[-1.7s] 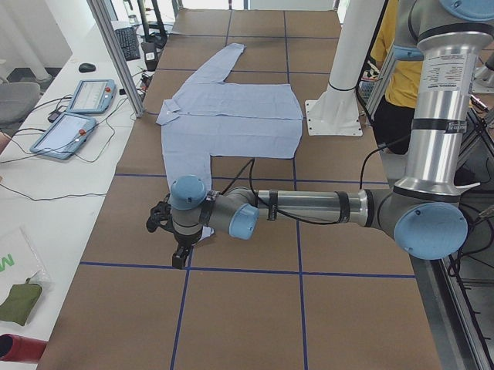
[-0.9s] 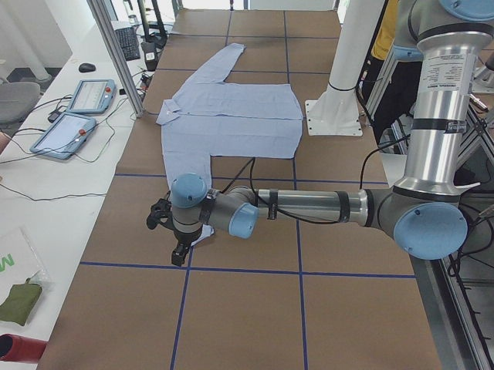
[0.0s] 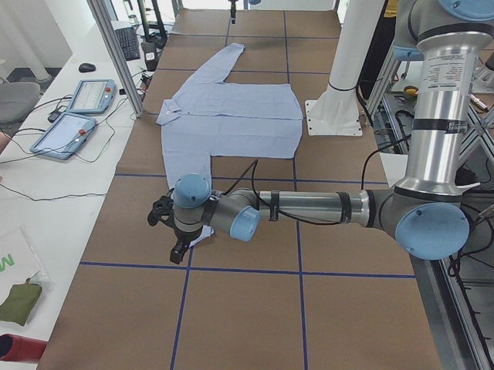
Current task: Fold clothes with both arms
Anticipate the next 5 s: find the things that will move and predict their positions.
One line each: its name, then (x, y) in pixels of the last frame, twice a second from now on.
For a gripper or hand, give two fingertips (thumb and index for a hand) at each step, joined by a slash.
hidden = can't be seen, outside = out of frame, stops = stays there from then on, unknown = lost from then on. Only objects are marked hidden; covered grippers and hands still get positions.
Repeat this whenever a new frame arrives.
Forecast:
robot's right gripper: (234, 24)/(234, 18) (235, 38)/(240, 34) (239, 44)/(245, 40) (241, 46)/(247, 42) (241, 47)/(247, 44) (241, 48)/(246, 45) (241, 48)/(244, 46) (240, 47)/(240, 47) (226, 47)/(226, 47) (214, 60)/(214, 60) (207, 90)/(207, 90)

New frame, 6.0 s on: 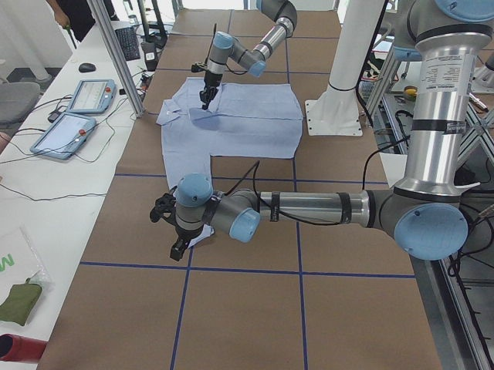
light blue shirt: (222, 133) (222, 134) (222, 134) (222, 134) (222, 134) (222, 134) (223, 133) (224, 130) (225, 126) (228, 122) (230, 117)
reacher stick with green handle: (73, 40) (74, 41) (65, 46) (59, 48) (64, 43) (76, 31) (77, 31) (70, 39) (71, 37) (77, 31) (82, 24)
hand on the left: (69, 23)/(66, 28) (69, 24)/(66, 29) (54, 26)/(51, 30) (45, 25)/(42, 30) (52, 21)/(49, 26) (70, 15)/(67, 19) (71, 16)/(68, 20) (61, 21)/(58, 26) (63, 20)/(60, 25) (71, 16)/(69, 21) (79, 12)/(77, 17)
robot's left gripper: (180, 255)/(194, 232) (182, 253)/(195, 230) (194, 246)/(198, 223) (207, 243)/(207, 222) (208, 242)/(207, 228) (208, 238)/(208, 227) (209, 234)/(209, 229) (200, 206)/(200, 206) (193, 152)/(193, 152) (208, 102)/(208, 102) (219, 79)/(219, 79)
robot's right gripper: (205, 110)/(205, 110) (200, 115)/(209, 112) (197, 105)/(208, 103) (197, 92)/(209, 90) (197, 90)/(209, 88) (197, 89)/(209, 87) (197, 89)/(208, 87) (197, 82)/(209, 80) (205, 59)/(214, 57) (210, 48)/(218, 45) (213, 47)/(220, 43)

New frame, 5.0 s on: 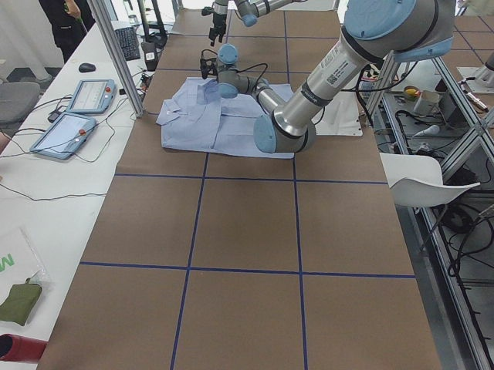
reacher stick with green handle: (82, 25) (87, 22) (85, 23) (65, 34) (45, 46) (63, 76) (81, 106) (88, 112) stops
hand on the left: (79, 12)/(77, 18) (83, 8)/(82, 13) (78, 7)/(77, 11) (51, 10)/(49, 16) (24, 14)/(22, 21) (42, 34)/(39, 41) (58, 53)/(54, 61) (50, 71)/(48, 77) outside outside outside
hand on the right: outside outside outside outside (88, 17)/(90, 22) (80, 23)/(83, 28) (73, 28)/(75, 33) (55, 32)/(57, 37) (52, 26)/(54, 30) (58, 15)/(60, 19) (64, 4)/(67, 7)
robot's left gripper: (218, 80)/(218, 80) (226, 75)/(226, 75) (227, 80)/(226, 70) (230, 91)/(228, 73) (222, 113)/(222, 95) (216, 127)/(219, 110) (216, 131)/(219, 114) stops
robot's right gripper: (213, 47)/(220, 43) (214, 47)/(221, 43) (214, 48)/(221, 44) (225, 69)/(233, 65) (257, 85)/(266, 81) (280, 88)/(289, 83) (285, 88)/(293, 82) (285, 88)/(292, 83) stops

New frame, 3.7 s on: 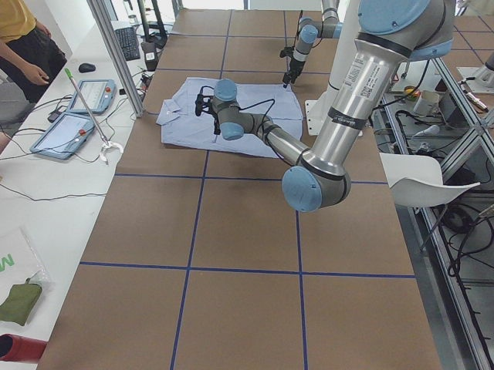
hand on the right: (48, 33)/(50, 38) (54, 22)/(56, 26) (60, 11)/(63, 14) (65, 2)/(68, 5) outside outside outside outside outside outside outside
robot's left gripper: (216, 131)/(219, 114) (217, 131)/(219, 114) (217, 131)/(219, 114) (218, 131)/(218, 113) (240, 137)/(238, 120) (274, 148)/(269, 131) (288, 154)/(281, 139) (291, 157)/(284, 143) (293, 155)/(286, 143) (294, 158)/(287, 146) (293, 159)/(287, 148)

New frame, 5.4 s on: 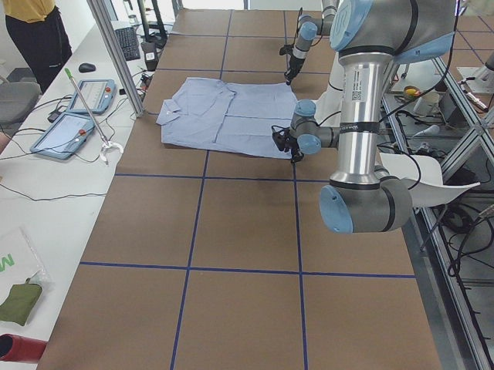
light blue shirt: (231, 117) (231, 117) (231, 117) (230, 116) (230, 114) (230, 112) (227, 111) (219, 109) (212, 109) (206, 109) (203, 110)
robot's left gripper: (292, 162)/(286, 152) (291, 162)/(286, 152) (288, 158)/(287, 156) (288, 152)/(288, 152) (289, 140)/(289, 140) (293, 132)/(293, 132) (284, 125)/(284, 125) (257, 115)/(257, 115) (238, 109)/(238, 109) (221, 111)/(221, 111) (203, 122)/(203, 122)
robot's right gripper: (288, 85)/(288, 85) (288, 85)/(288, 85) (288, 85)/(288, 85) (288, 85)/(288, 84) (288, 78)/(288, 78) (288, 73)/(288, 73) (277, 69)/(277, 69) (256, 59)/(256, 59) (237, 45)/(238, 45) (221, 49)/(221, 49) (207, 57)/(208, 57)

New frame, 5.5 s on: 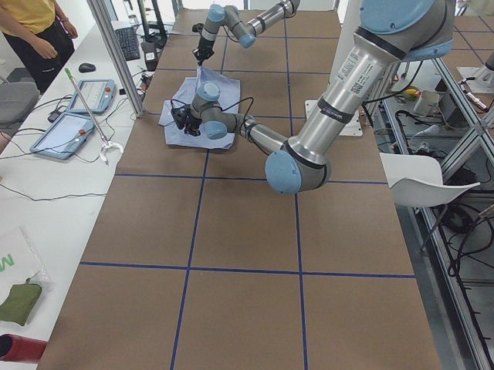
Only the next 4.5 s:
light blue shirt: (202, 110) (201, 111) (201, 112) (201, 112) (201, 112) (201, 112) (201, 112) (202, 111) (203, 110) (221, 104)
hand on the left: (56, 52)/(52, 59) (60, 47)/(56, 53) (61, 44)/(57, 50) (57, 46)/(53, 52) (53, 49)/(49, 54) (47, 53)/(43, 59) (33, 66)/(29, 73) (37, 63)/(33, 69) (41, 59)/(38, 66) (47, 52)/(43, 58)
hand on the right: (72, 32)/(75, 38) (65, 28)/(68, 33) (60, 25)/(63, 29) outside outside outside (52, 39)/(54, 45) (52, 36)/(54, 42) (52, 34)/(55, 38) (53, 23)/(55, 28)
robot's left gripper: (187, 132)/(187, 132) (175, 136)/(175, 135) (172, 142)/(169, 133) (177, 141)/(174, 127) (180, 139)/(176, 125) (180, 139)/(177, 125) (180, 139)/(177, 125) (180, 138)/(177, 125) (180, 138)/(177, 124) (183, 133)/(179, 119)
robot's right gripper: (200, 65)/(200, 65) (194, 71)/(195, 71) (189, 72)/(193, 72) (187, 68)/(199, 67) (215, 73)/(227, 72) (224, 81)/(236, 80) (227, 81)/(238, 80) (230, 82)/(236, 81) (236, 79)/(236, 79) (259, 71)/(259, 71)

